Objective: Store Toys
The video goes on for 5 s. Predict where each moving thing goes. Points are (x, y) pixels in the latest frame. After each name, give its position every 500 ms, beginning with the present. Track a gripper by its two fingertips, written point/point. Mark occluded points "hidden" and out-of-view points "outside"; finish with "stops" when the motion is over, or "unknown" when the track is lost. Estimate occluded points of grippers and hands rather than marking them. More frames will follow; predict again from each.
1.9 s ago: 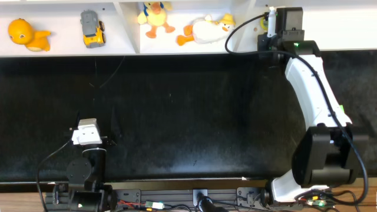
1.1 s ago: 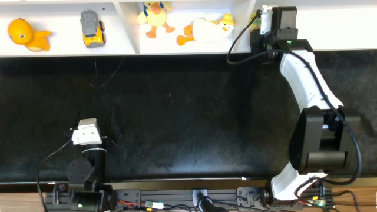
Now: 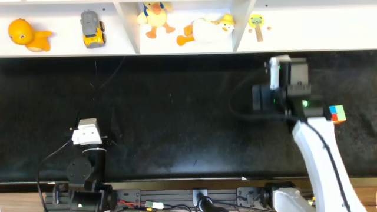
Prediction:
robot's right gripper: (256, 92)/(287, 87) (258, 110)/(289, 105) (258, 105)/(289, 100) (282, 111)/(314, 111) (301, 136)/(332, 136) (311, 141)/(342, 141) (332, 140)/(363, 140) (333, 132)/(363, 131) (324, 118)/(352, 115) (321, 117)/(347, 116) (323, 117)/(339, 116)

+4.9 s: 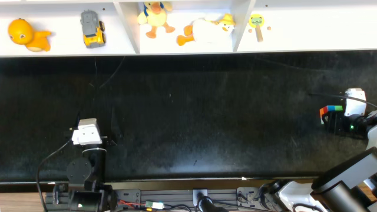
multicolored puzzle cube: (332, 115) (331, 115) (332, 87) (333, 59) (331, 36) (321, 31) stops
robot's right gripper: (322, 117)/(340, 116) (325, 117)/(338, 117) (324, 93)/(339, 91) (330, 57)/(346, 53) (323, 42)/(338, 38) (314, 37)/(329, 33) (315, 35)/(329, 32) (307, 37)/(334, 31) (305, 42)/(334, 35) (270, 62)/(300, 51) (245, 87)/(276, 81)

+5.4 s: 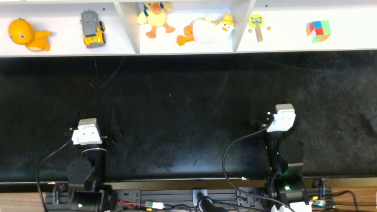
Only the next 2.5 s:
robot's right gripper: (251, 103)/(282, 100) (252, 109)/(282, 106) (256, 107)/(288, 104) (260, 106)/(292, 104) stops

